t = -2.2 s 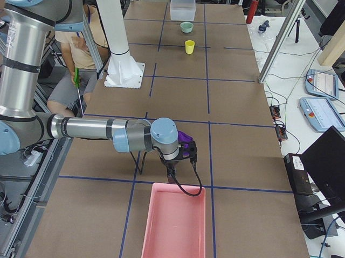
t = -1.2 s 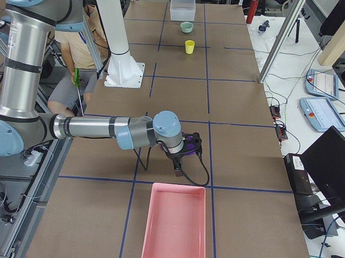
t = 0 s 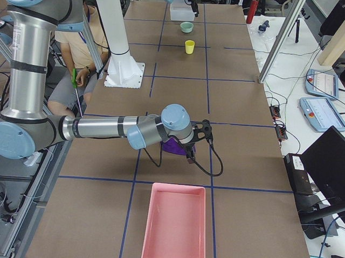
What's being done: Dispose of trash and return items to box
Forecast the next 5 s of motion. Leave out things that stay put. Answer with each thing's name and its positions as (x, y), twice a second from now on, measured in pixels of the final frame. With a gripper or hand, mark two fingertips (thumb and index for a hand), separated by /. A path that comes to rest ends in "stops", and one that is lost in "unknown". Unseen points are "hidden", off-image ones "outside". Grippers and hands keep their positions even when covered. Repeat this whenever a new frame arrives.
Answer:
yellow cup: (190, 47) (190, 47) (190, 47) (190, 47) (191, 46) (193, 32) (194, 17) (188, 9) (182, 1) (180, 2) (179, 7)
green-handled reacher stick: (78, 95) (78, 99) (78, 102) (72, 114) (63, 133) (63, 135) (62, 135) (60, 137) (58, 138) (63, 134) (69, 129)
hand on the left: (75, 78)/(74, 84) (77, 81)/(75, 87) (78, 81)/(75, 87) (73, 91)/(69, 96) (64, 109)/(59, 113) (64, 111)/(59, 115) (64, 111)/(60, 115) (60, 112)/(56, 116) (57, 112)/(54, 117) (65, 109)/(62, 115) (73, 107)/(69, 111)
hand on the right: (79, 80)/(79, 86) (79, 84)/(80, 90) (79, 87)/(80, 93) (79, 89)/(79, 95) stops
robot's left gripper: (197, 17)/(196, 19) (187, 34)/(189, 35) (185, 39)/(187, 40) (187, 43)/(189, 44) (189, 45)/(189, 45) (190, 35)/(190, 35) (194, 12)/(194, 12) (188, 0)/(188, 0) outside (180, 2)/(180, 2) (178, 5)/(178, 6)
robot's right gripper: (189, 140)/(193, 159) (187, 142)/(190, 161) (185, 143)/(189, 162) stops

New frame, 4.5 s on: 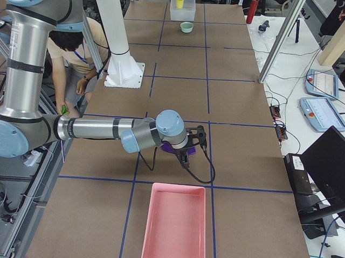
yellow cup: (180, 2) (179, 7) (178, 11) stops
purple cloth: (176, 141) (176, 141) (176, 141) (176, 141) (176, 141) (176, 141) (176, 141) (176, 141) (177, 156) (179, 173) (177, 202)
green-handled reacher stick: (63, 134) (70, 129) (75, 125) (78, 124) (80, 124) (80, 124) (81, 124) (81, 124) (80, 124) (79, 125) (79, 122)
hand on the left: (66, 109)/(62, 114) (74, 107)/(70, 111) (80, 105)/(75, 109) (83, 105)/(79, 108) (85, 104)/(81, 108) (85, 104)/(81, 108) (86, 104)/(81, 108) (86, 104)/(81, 108) (85, 104)/(80, 108) (84, 104)/(79, 108) (82, 101)/(77, 105)
robot's left gripper: (180, 2)/(180, 2) (178, 6)/(178, 6) (180, 5)/(178, 6) (190, 1)/(186, 4) outside/(192, 1) outside/(193, 1) outside/(193, 1) outside/(193, 1) outside/(194, 2) outside/(197, 1) outside
robot's right gripper: (184, 145)/(187, 163) (184, 144)/(188, 163) (185, 144)/(188, 162) (187, 131)/(193, 148) (183, 115)/(189, 130) (179, 120)/(182, 133) (172, 132)/(174, 137) (173, 135)/(173, 136) (180, 142)/(181, 142) (181, 163)/(181, 163) (176, 188)/(180, 193)

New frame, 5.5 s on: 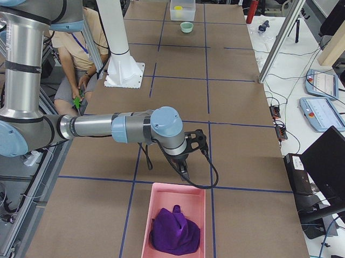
pale green bowl: (187, 27) (187, 27) (187, 27) (187, 27) (188, 28) (188, 28) (187, 23) (187, 14) (187, 3) stops
green-handled reacher stick: (80, 119) (79, 114) (77, 109) (76, 106) stops
hand on the left: (80, 97)/(75, 102) (80, 92)/(75, 97) (79, 87)/(75, 92) (79, 82)/(76, 88) stops
robot's left gripper: outside/(199, 0) (197, 7)/(195, 11) (191, 18)/(191, 21) (190, 21)/(189, 23) (188, 24)/(188, 26) (188, 26)/(188, 26) (186, 23)/(186, 23) (190, 6)/(190, 6) outside outside outside
robot's right gripper: (180, 158)/(186, 177) (191, 135)/(195, 153) (192, 134)/(195, 151) (192, 134)/(195, 151) (191, 135)/(195, 152) (192, 136)/(195, 153) (192, 136)/(195, 153) (191, 137)/(195, 154) (192, 142)/(196, 159) stops

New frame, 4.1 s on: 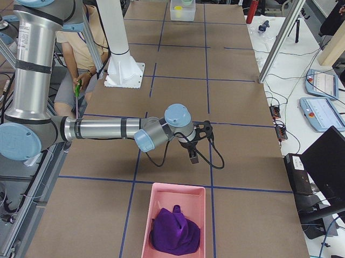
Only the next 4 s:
robot's right gripper: (192, 143)/(196, 160) (193, 143)/(197, 160) (193, 143)/(197, 160) (196, 137)/(199, 154) (190, 132)/(192, 149) (185, 143)/(188, 159) (183, 142)/(186, 159) (178, 148)/(178, 165) (172, 154)/(172, 172)

